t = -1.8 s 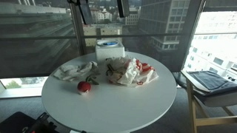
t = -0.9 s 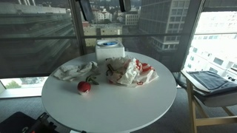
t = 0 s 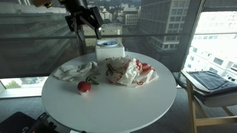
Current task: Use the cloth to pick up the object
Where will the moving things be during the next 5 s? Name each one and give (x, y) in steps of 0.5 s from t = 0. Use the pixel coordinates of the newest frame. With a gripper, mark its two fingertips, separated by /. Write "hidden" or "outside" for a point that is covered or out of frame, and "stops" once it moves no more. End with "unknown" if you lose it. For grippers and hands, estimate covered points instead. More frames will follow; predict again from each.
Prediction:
white cloth: (77, 71) (77, 71) (77, 71) (77, 71) (77, 71) (77, 71) (77, 71) (78, 70) (80, 69) (87, 69) (93, 73)
red plush radish with green leaves: (87, 85) (87, 85) (87, 85) (87, 85) (87, 85) (87, 85) (87, 85) (87, 85) (87, 85) (90, 86) (92, 88)
gripper: (100, 38)/(85, 40) (89, 48)/(77, 49) (85, 61)/(72, 63) (75, 70)/(62, 73) (73, 75)/(60, 78) (75, 75)/(63, 79) (74, 77)/(69, 78) (75, 76)/(74, 76) (83, 63)/(82, 64) (90, 53)/(89, 54) (102, 58)/(101, 59)

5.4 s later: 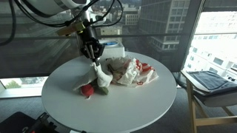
white cloth: (94, 77) (92, 82) (90, 89) (90, 92) (90, 93) (90, 94) (90, 94) (91, 95) (92, 95) (90, 97) (83, 100)
gripper: (99, 66)/(98, 66) (85, 73)/(83, 73) (75, 85)/(72, 85) (78, 76)/(64, 79) (84, 74)/(67, 78) (85, 78)/(70, 82) (90, 77)/(76, 81) (91, 82)/(85, 83) (87, 83)/(86, 83) (78, 84)/(77, 84) (72, 91)/(71, 91)

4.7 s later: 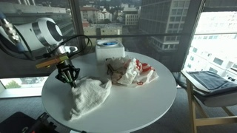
white cloth: (89, 97) (80, 101) (78, 102) (78, 102) (78, 102) (78, 102) (77, 103) (76, 103) (76, 103) (73, 103) (85, 102)
gripper: (75, 87)/(74, 87) (67, 93)/(66, 93) (62, 95)/(59, 96) (71, 83)/(59, 86) (87, 70)/(75, 71) (93, 78)/(81, 78) (88, 87)/(77, 85) (81, 92)/(71, 89) (81, 95)/(77, 94) (74, 94)/(72, 94) (90, 91)/(88, 91)

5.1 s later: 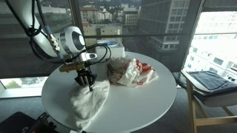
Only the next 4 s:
white cloth: (89, 102) (85, 93) (81, 85) (78, 76) (78, 63) (78, 50) (81, 68) (81, 83) (81, 87)
gripper: (91, 91)/(88, 92) (81, 89)/(78, 90) (83, 85)/(80, 85) (76, 57)/(73, 58) (63, 18)/(60, 20) (72, 25)/(70, 26) (80, 55)/(77, 56) (79, 73)/(77, 74) (81, 78)/(74, 79)

